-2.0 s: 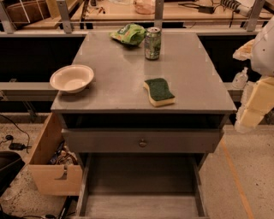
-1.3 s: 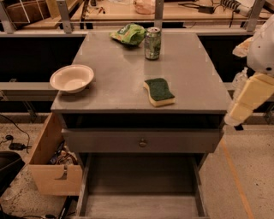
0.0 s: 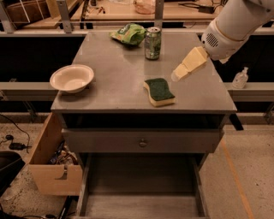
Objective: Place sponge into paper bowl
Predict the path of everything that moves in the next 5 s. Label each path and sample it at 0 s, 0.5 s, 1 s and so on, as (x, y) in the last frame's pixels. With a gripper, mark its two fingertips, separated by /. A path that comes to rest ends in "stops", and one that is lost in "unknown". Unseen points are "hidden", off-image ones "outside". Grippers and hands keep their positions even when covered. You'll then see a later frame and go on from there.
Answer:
green and yellow sponge: (159, 92) (159, 92) (159, 92) (159, 92) (159, 92) (159, 92) (159, 92) (159, 92) (158, 92) (155, 93) (153, 94)
robot gripper: (174, 78)/(222, 62) (165, 78)/(217, 67) (164, 77)/(217, 68) (158, 84)/(212, 71) (151, 91)/(204, 73) (147, 94)/(199, 76) (142, 99)/(192, 80) (137, 106)/(184, 88) (137, 107)/(176, 91) (139, 106)/(171, 91) (140, 106)/(168, 92)

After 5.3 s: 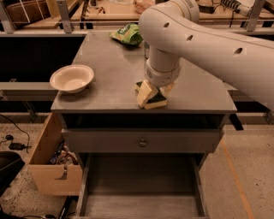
green and yellow sponge: (151, 94) (159, 85) (165, 71) (151, 59) (137, 47) (127, 43) (119, 40) (106, 44) (95, 55) (87, 65) (81, 70)
robot gripper: (141, 106)/(165, 92) (150, 98)/(172, 83) (158, 86)/(176, 70) (147, 77)/(160, 60) (136, 66)/(143, 50) (127, 62)/(133, 46) (119, 59)/(125, 43) (109, 61)/(114, 45) (99, 70)/(104, 53) (91, 78)/(96, 61) (87, 80)/(91, 64)

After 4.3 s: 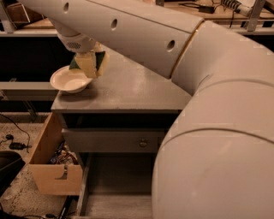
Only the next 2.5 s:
green and yellow sponge: (89, 64) (83, 68) (77, 73) (73, 71) (72, 69) (71, 68)
robot gripper: (93, 77)/(97, 60) (88, 80)/(92, 63) (83, 82)/(87, 66) (80, 77)/(84, 65) (80, 75)/(83, 63) (80, 74)/(83, 63)

